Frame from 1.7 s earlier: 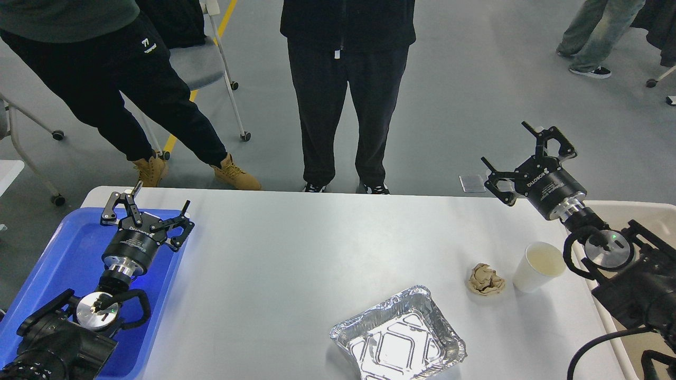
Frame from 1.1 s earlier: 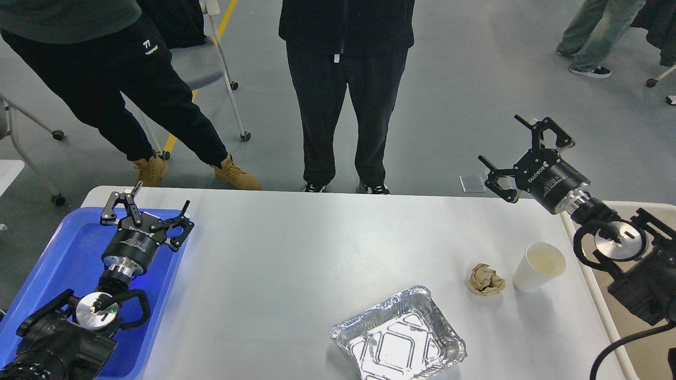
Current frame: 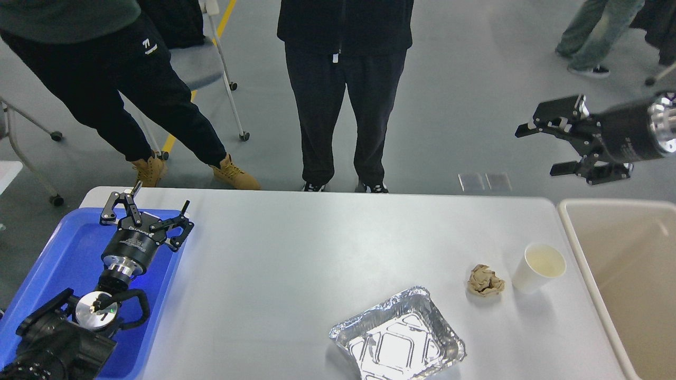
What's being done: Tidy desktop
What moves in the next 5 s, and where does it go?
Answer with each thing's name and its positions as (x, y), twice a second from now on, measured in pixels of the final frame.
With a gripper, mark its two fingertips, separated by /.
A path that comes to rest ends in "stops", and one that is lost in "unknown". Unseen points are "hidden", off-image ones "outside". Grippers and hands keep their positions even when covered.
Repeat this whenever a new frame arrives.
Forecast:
white paper cup: (539, 267) (539, 267) (539, 267) (539, 267) (539, 267) (539, 267) (539, 267) (539, 267) (537, 266) (549, 238) (585, 179)
robot's right gripper: (518, 130)/(552, 162) (537, 161)/(590, 168) (532, 167)/(588, 156) (535, 186)/(588, 174) (535, 217)/(582, 209) (524, 244)/(568, 242) (529, 249)/(571, 247) (542, 253)/(555, 253) (546, 256)/(546, 256) (545, 235)/(545, 235) (592, 164)/(592, 164)

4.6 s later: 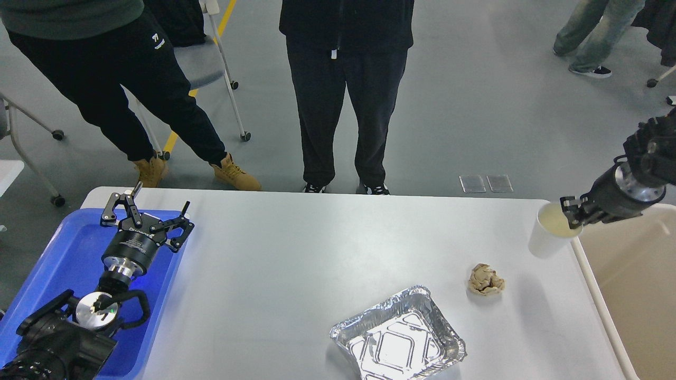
white paper cup: (553, 229) (595, 163) (637, 106) hidden hidden hidden (670, 282) hidden hidden hidden hidden
robot's right gripper: (556, 222)/(556, 222) (602, 141)/(602, 141) (669, 82)/(669, 82) outside outside outside outside outside outside (672, 120)/(664, 168) (592, 121)/(624, 153)

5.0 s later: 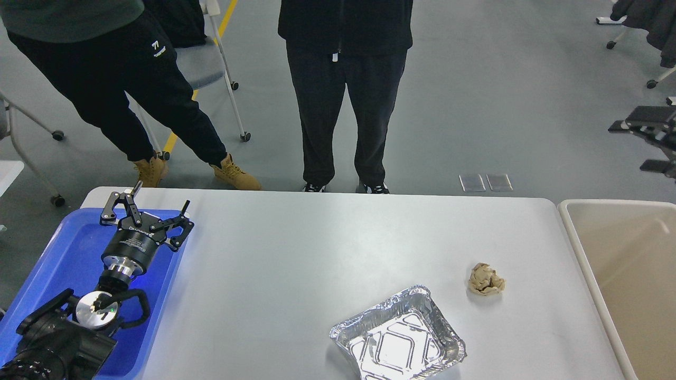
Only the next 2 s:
robot's right gripper: (605, 116)/(633, 151) (520, 140)/(570, 139) (517, 190)/(569, 171) (514, 235)/(567, 221) (514, 240)/(568, 235)

